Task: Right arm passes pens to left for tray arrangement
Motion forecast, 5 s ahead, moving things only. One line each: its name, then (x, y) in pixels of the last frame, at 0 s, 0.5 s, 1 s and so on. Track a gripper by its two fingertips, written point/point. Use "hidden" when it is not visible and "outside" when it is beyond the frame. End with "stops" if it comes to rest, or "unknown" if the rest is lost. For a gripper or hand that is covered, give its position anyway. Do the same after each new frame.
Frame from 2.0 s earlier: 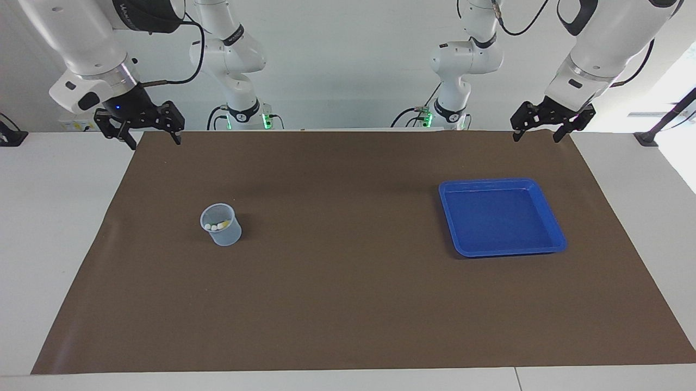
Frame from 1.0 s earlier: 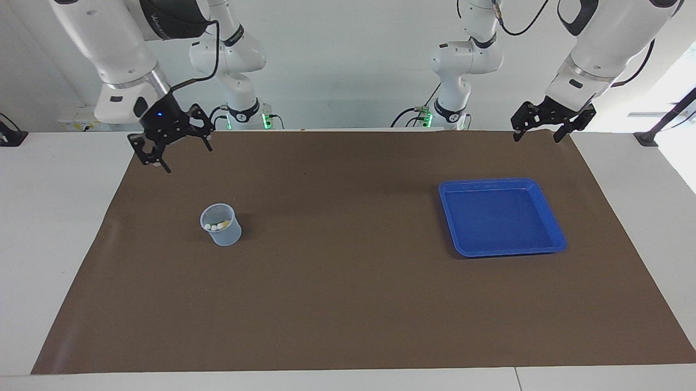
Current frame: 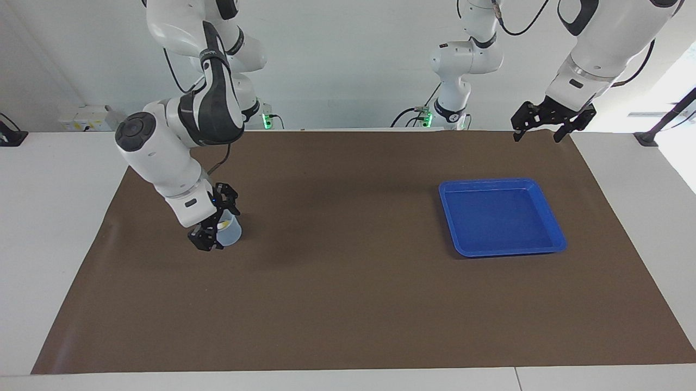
yellow pen: (223, 226) (223, 226) (223, 226) (223, 226) (223, 226) (222, 226) (219, 225) (214, 216) (227, 165) (305, 152) (375, 143)
robot's left gripper: (519, 138)/(556, 138) (519, 138)/(556, 138) (518, 138)/(556, 138) (518, 138)/(555, 138) (518, 138)/(555, 138) (518, 138)/(555, 138) (517, 138)/(555, 138) (518, 138)/(555, 138) (517, 139)/(553, 137) (485, 141)/(506, 129) (450, 144)/(451, 119)
robot's right gripper: (220, 248)/(232, 217) (213, 246)/(223, 217) (218, 241)/(226, 216) (221, 238)/(229, 217) (220, 237)/(227, 217) (220, 233)/(224, 222) (220, 230)/(223, 223) (216, 215)/(219, 209) (221, 163)/(227, 158) (290, 156)/(296, 154) (379, 144)/(384, 143)

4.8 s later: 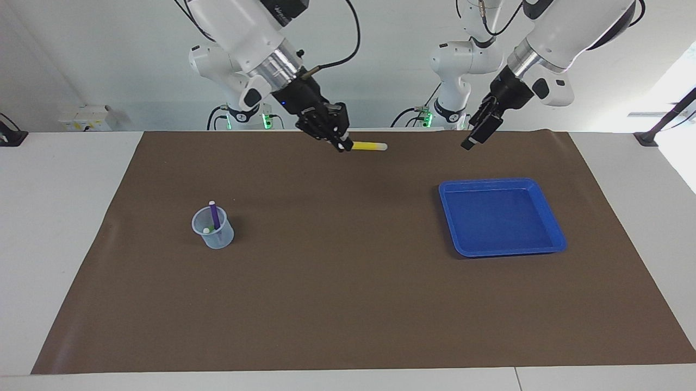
yellow pen: (364, 146) (398, 138) (399, 136) (398, 137) (397, 137) (397, 137) (397, 137) (398, 138) (413, 146) (461, 159) (493, 173)
robot's left gripper: (463, 146)/(468, 124) (440, 141)/(429, 112) (432, 149)/(412, 121) (411, 150)/(394, 121) (407, 148)/(393, 126) (403, 148)/(394, 132) (400, 142)/(396, 137) (400, 143)/(397, 138) (416, 152)/(414, 147) (465, 166)/(465, 162) (498, 180)/(502, 179)
robot's right gripper: (358, 147)/(363, 147) (382, 139)/(387, 138) (380, 138)/(385, 138) (379, 138)/(384, 138) (378, 139)/(383, 139) (378, 139)/(383, 139) (378, 140)/(383, 139) (373, 140)/(384, 139) (355, 143)/(382, 137) (301, 159)/(333, 151) (249, 161)/(285, 153)

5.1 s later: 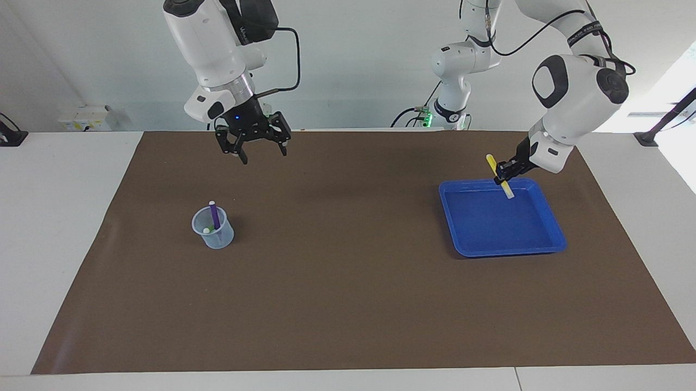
yellow pen: (499, 176) (492, 209) (484, 214) stops
purple pen: (216, 220) (216, 220) (216, 220) (216, 220) (216, 220) (216, 220) (216, 221) (226, 206) (243, 180) (301, 167) (342, 166)
robot's left gripper: (500, 188)/(504, 187) (491, 216)/(496, 216) (482, 220)/(487, 220) (481, 221)/(486, 221) (474, 221)/(498, 219) (474, 220)/(500, 218) (478, 202)/(506, 197) (477, 174)/(500, 162) (470, 157)/(485, 141) (460, 153)/(471, 136) (437, 151)/(440, 136)
robot's right gripper: (237, 167)/(273, 160) (201, 209)/(235, 203) (199, 211)/(227, 207) (198, 211)/(223, 208) (199, 211)/(221, 208) (202, 210)/(221, 207) (207, 208)/(215, 207) (205, 201)/(212, 200) (210, 165)/(218, 163) (289, 150)/(295, 147) (345, 150)/(351, 147)

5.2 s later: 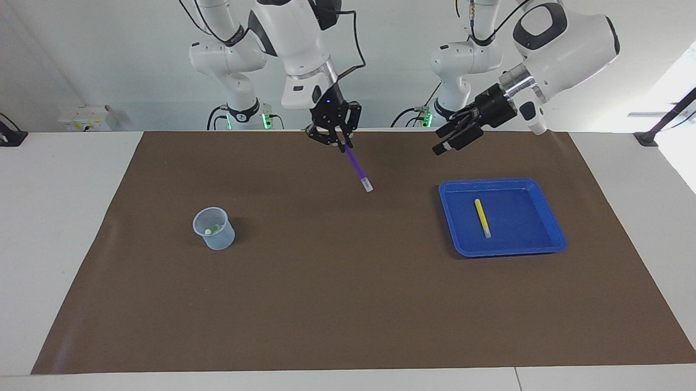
purple pen: (357, 166) (377, 167) (384, 166) (385, 166) (385, 166) (385, 167) (387, 168) (405, 176) (445, 188) (487, 192) (502, 198)
robot's left gripper: (422, 150)/(423, 134) (408, 160)/(409, 143) (394, 171)/(394, 153) (386, 172)/(386, 159) (380, 171)/(380, 163) (379, 169)/(379, 165) (384, 171)/(383, 168) (398, 177)/(397, 174) (438, 190)/(439, 187) (484, 193)/(488, 191) (503, 200)/(508, 200)
robot's right gripper: (364, 153)/(370, 149) (368, 150)/(374, 147) (373, 148)/(379, 145) (372, 149)/(378, 146) (372, 149)/(379, 146) (372, 151)/(378, 147) (357, 152)/(372, 144) (292, 161)/(328, 148) (244, 194)/(281, 184) (196, 236)/(228, 230) (197, 237)/(223, 233)

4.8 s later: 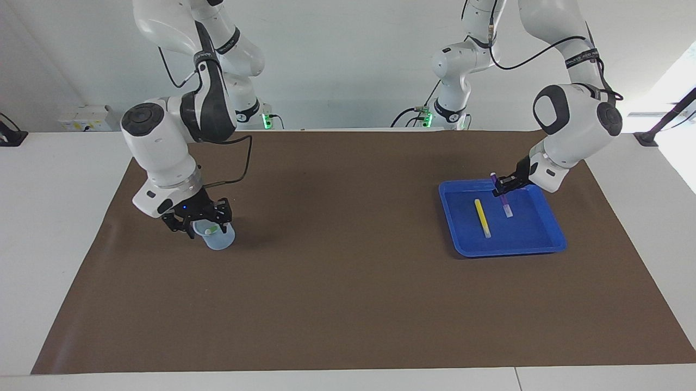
green pen: (214, 229) (214, 229) (214, 229) (214, 229) (214, 221) (219, 176) (281, 146) (356, 153) (380, 151) stops
robot's left gripper: (503, 196)/(508, 196) (499, 205)/(504, 204) (497, 205)/(502, 205) (490, 205)/(511, 203) (490, 205)/(514, 202) (497, 196)/(523, 191) (475, 181)/(487, 163) (461, 165)/(451, 137) (418, 141)/(400, 112) (408, 158)/(389, 133) (401, 170)/(382, 146)
robot's right gripper: (195, 236)/(224, 232) (196, 242)/(220, 238) (196, 238)/(219, 235) (201, 236)/(214, 234) (203, 232)/(209, 231) (207, 176)/(215, 175) (280, 145)/(286, 145) (347, 149)/(351, 149) (369, 146)/(373, 146) stops

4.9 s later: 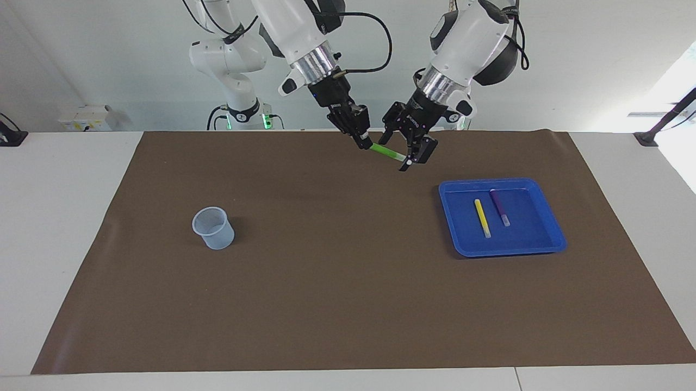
green pen: (385, 151) (384, 151) (384, 152) (384, 153) (388, 163) (408, 175) (455, 180) (505, 184) (526, 191) (523, 198) (516, 204)
robot's left gripper: (402, 169)/(383, 145) (399, 170)/(382, 149) (390, 165)/(384, 158) (388, 164)/(384, 159) (392, 166)/(389, 161) (418, 178)/(415, 173) (466, 188)/(464, 183) (514, 190)/(516, 187) (528, 196)/(533, 194) (520, 205)/(524, 204) (516, 209)/(522, 208)
robot's right gripper: (365, 147)/(369, 147) (365, 147)/(368, 148) (364, 148)/(368, 148) (363, 149)/(367, 149) (358, 146)/(372, 147) (327, 150)/(354, 149) (230, 161)/(265, 155) (190, 159)/(227, 155) (154, 177)/(193, 176) (148, 175)/(187, 174) (146, 166)/(185, 166)

